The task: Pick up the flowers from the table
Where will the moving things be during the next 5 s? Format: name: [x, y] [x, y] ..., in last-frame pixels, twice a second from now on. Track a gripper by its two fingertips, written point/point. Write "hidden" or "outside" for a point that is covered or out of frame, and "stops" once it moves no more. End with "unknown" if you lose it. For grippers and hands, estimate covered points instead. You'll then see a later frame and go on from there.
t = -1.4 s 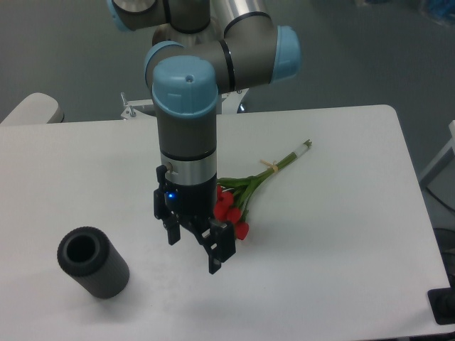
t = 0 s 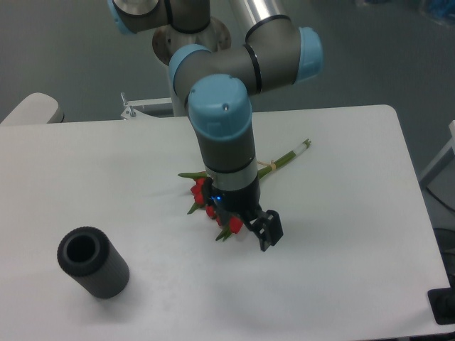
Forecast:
bouquet of red tulips: [236, 190] [236, 190] [236, 190] [236, 190] [236, 190] [236, 190] [236, 190] [236, 190] [237, 190] [227, 203] [215, 219]
gripper: [266, 245]/[228, 222] [274, 223]/[242, 199] [286, 205]/[262, 175] [278, 199]/[256, 170] [272, 195]/[250, 168] [263, 189]/[242, 162] [258, 192]/[236, 166] [250, 195]/[231, 172] [248, 193]/[239, 182] [254, 197]/[246, 187] [239, 219]/[230, 208]

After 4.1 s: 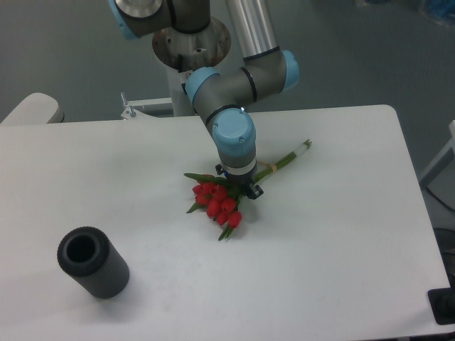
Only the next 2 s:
bouquet of red tulips: [237, 190] [225, 205] [214, 220] [202, 228] [195, 228]
gripper: [248, 193]/[239, 182] [254, 198]/[246, 189] [238, 222]/[229, 211] [216, 244]/[205, 232] [215, 245]/[201, 232]

